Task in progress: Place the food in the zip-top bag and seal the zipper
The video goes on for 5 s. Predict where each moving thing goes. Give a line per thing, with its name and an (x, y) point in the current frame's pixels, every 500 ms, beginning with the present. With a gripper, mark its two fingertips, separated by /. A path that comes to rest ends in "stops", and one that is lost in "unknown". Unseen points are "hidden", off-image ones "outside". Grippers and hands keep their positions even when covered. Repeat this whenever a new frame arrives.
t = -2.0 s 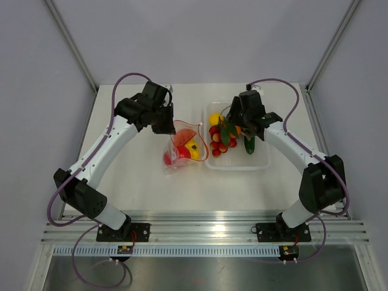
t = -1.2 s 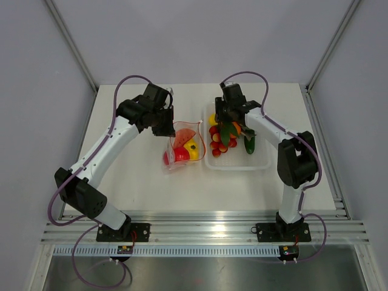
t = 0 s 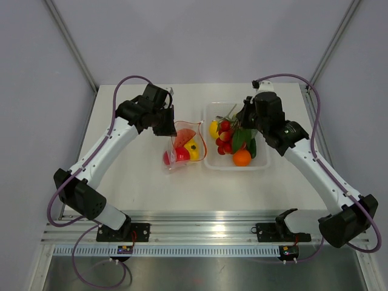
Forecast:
red lychee bunch with green leaves: (232, 136) (235, 138) (236, 137) (234, 130) (223, 132) (208, 136) (197, 141) (193, 148) (190, 150) stops
red tomato: (182, 155) (183, 155) (184, 156) (184, 156) (184, 156) (184, 156) (184, 156) hidden hidden hidden (174, 161)
robot's right gripper: (239, 115)/(239, 115) (243, 118)/(243, 118) (244, 117)/(244, 117) (241, 106)/(241, 106) (239, 108)/(239, 108) (208, 112)/(208, 112) (203, 117)/(203, 117) (196, 125)/(196, 125) (190, 125)/(190, 125) (188, 127)/(188, 127) (192, 128)/(192, 128)

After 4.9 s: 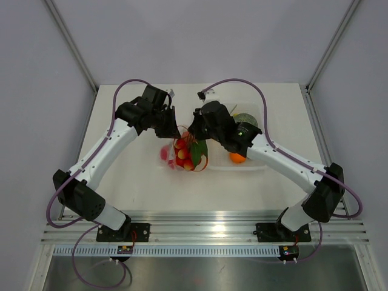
clear zip-top bag with orange zipper: (183, 150) (181, 148) (182, 149) (182, 149) (180, 148) (182, 149) (183, 149) (181, 149) (180, 149) (179, 148) (178, 141)
red lychee bunch with green leaves: (190, 152) (193, 146) (195, 147) (194, 151) (191, 153) (194, 153) (196, 151) (195, 149) (194, 147) (193, 145) (182, 137)
red tomato: (174, 161) (175, 160) (177, 161) (174, 156) (169, 152) (174, 156) (175, 157) (174, 158) (173, 158) (173, 159) (179, 156)
red apple: (167, 153) (161, 157) (163, 156) (165, 147) (161, 139) (163, 146) (164, 147) (162, 149) (160, 150) (159, 152) (170, 156)
robot's left gripper: (180, 136)/(180, 136) (185, 131)/(185, 131) (187, 133)/(187, 133) (190, 132)/(190, 132) (191, 132)/(191, 132) (190, 133)/(190, 133) (190, 132)/(190, 132) (190, 132)/(190, 132) (190, 132)/(190, 132) (187, 132)/(187, 132) (163, 128)/(163, 128)
robot's right gripper: (191, 129)/(191, 129) (192, 119)/(192, 119) (194, 128)/(194, 128) (196, 129)/(196, 129) (190, 134)/(190, 134) (188, 133)/(195, 132) (197, 128)/(211, 126) (213, 157)/(224, 159) (206, 161)/(214, 162) (203, 153)/(203, 153) (200, 130)/(200, 130)

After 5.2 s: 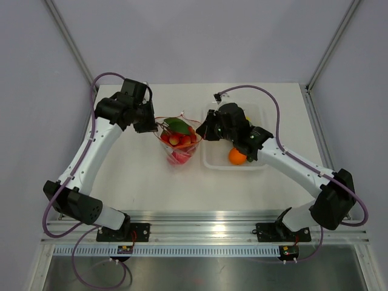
clear zip-top bag with orange zipper: (178, 139) (169, 142) (170, 140) (170, 140) (170, 141) (169, 137) (169, 137) (170, 143) (170, 143) (171, 141) (172, 139)
red lychee bunch with green leaves: (178, 134) (173, 137) (172, 134) (172, 134) (173, 135) (173, 131) (174, 134) (175, 145) (176, 144) (177, 142) (177, 140)
watermelon slice: hidden (155, 146) (161, 147) (161, 148) (161, 148) (160, 143) (159, 142) (159, 152) stops
red tomato: (181, 156) (171, 160) (171, 158) (170, 159) (170, 159) (166, 154) (163, 148) (165, 150) (165, 149) (166, 148) (166, 146)
red apple: (174, 158) (158, 163) (160, 159) (159, 159) (159, 159) (156, 157) (153, 152) (154, 150) stops
robot's left gripper: (157, 129)/(157, 129) (160, 130)/(160, 130) (164, 128)/(164, 128) (154, 131)/(171, 128) (154, 141)/(164, 138) (160, 144)/(160, 144) (160, 128)/(160, 128) (161, 139)/(161, 139) (162, 139)/(162, 139) (163, 139)/(163, 139) (163, 135)/(163, 135)
robot's right gripper: (197, 131)/(197, 131) (181, 136)/(181, 136) (181, 136)/(181, 136) (183, 136)/(183, 136) (183, 136)/(183, 136) (183, 136)/(183, 136) (183, 134)/(187, 134) (190, 131)/(200, 130) (190, 134)/(202, 131) (190, 130)/(203, 125) (193, 127)/(193, 127)

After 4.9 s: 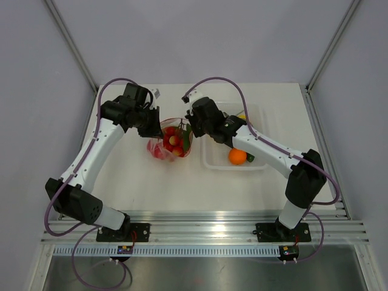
red lychee bunch with green leaves: (177, 140) (177, 138) (178, 141) (177, 141) (177, 141) (175, 133) stops
watermelon slice: (161, 150) hidden hidden hidden hidden (170, 147) (170, 149) stops
yellow bell pepper: hidden (194, 144) (194, 146) (194, 146) (194, 147) (182, 153) (181, 153) (182, 153) (182, 153) (182, 153) (185, 154)
red tomato: (166, 147) (167, 141) (167, 144) (167, 143) (166, 143) (160, 140) (161, 142) (161, 141) stops
robot's left gripper: (163, 136)/(163, 136) (156, 111)/(166, 111) (144, 130)/(153, 130) (142, 152)/(155, 145) (158, 146)/(159, 146) (155, 130)/(155, 130) (155, 133)/(155, 133) stops
robot's right gripper: (194, 127)/(194, 127) (190, 129)/(190, 129) (192, 134)/(192, 134) (189, 134)/(189, 134) (189, 136)/(189, 136) (189, 134)/(202, 126) (206, 140)/(222, 128) (200, 140)/(210, 129) (196, 142)/(202, 133) (195, 138)/(197, 134) (197, 133)/(197, 133)

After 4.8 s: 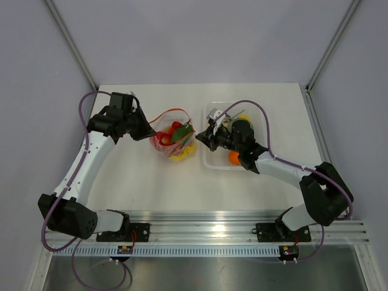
clear zip-top bag with orange zipper: (173, 135) (177, 138) (177, 144) (176, 150) (178, 153) (178, 155) (178, 156) (178, 156) (179, 157) (176, 159) (172, 160)
red lychee bunch with green leaves: (174, 134) (176, 138) (178, 144) (179, 149) (180, 151) (180, 154) (181, 156) (181, 156) (182, 158) (178, 160) (175, 161)
watermelon slice: (171, 149) (175, 152) (181, 156) (186, 159) (185, 162) (186, 164) (189, 164) (188, 165) (189, 166) (186, 166) (183, 168)
yellow bell pepper: (183, 152) (190, 157) (191, 159) (192, 161) (193, 164) (194, 165) (194, 165) (194, 165) (196, 166) (194, 162) (192, 162)
red tomato: (162, 140) (168, 148) (167, 150) (166, 153) (167, 155) (168, 158) (168, 161) (168, 162) (169, 163) (166, 168) (163, 168)
robot's left gripper: (155, 133)/(155, 133) (143, 132)/(151, 128) (158, 118)/(170, 121) (190, 120)/(198, 131) (197, 131)/(201, 141) (200, 138)/(201, 143) (201, 140)/(202, 145) (200, 143)/(200, 143) (197, 144)/(197, 144) (189, 146)/(189, 146) (184, 147)/(184, 147)
robot's right gripper: (196, 136)/(196, 136) (194, 131)/(194, 131) (196, 142)/(196, 142) (201, 143)/(201, 143) (200, 143)/(200, 143) (201, 143)/(201, 143) (200, 143)/(200, 143) (200, 143)/(200, 143) (201, 142)/(201, 142) (209, 134)/(209, 134) (204, 140)/(207, 131)

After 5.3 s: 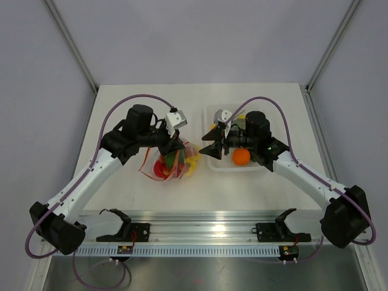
watermelon slice: (181, 169) (179, 170) (182, 168) (187, 166) (188, 165) (187, 166) (184, 169) (180, 173) (179, 174) (181, 171) (183, 167)
yellow bell pepper: (191, 163) (192, 163) (191, 161) (194, 157) (195, 156) (194, 158) (193, 160) (191, 163) (190, 165) (190, 161) (189, 157)
red tomato: (161, 169) (162, 169) (165, 170) (170, 171) (172, 172) (170, 172) (167, 173) (162, 174) (161, 174) (164, 174) (166, 173)
robot's left gripper: (185, 146)/(185, 146) (184, 146)/(184, 146) (184, 145)/(184, 145) (185, 143)/(185, 143) (184, 144)/(184, 144) (181, 143)/(181, 143) (179, 143)/(179, 143) (175, 153)/(175, 153) (178, 155)/(178, 155) (178, 155)/(178, 155) (172, 146)/(181, 159)
robot's right gripper: (199, 151)/(201, 139) (188, 151)/(189, 141) (183, 147)/(183, 147) (185, 141)/(185, 141) (188, 139)/(188, 139) (189, 136)/(189, 136) (190, 135)/(190, 135) (202, 128)/(203, 127) (196, 151)/(200, 136) (185, 158)/(185, 149) (183, 145)/(183, 145)

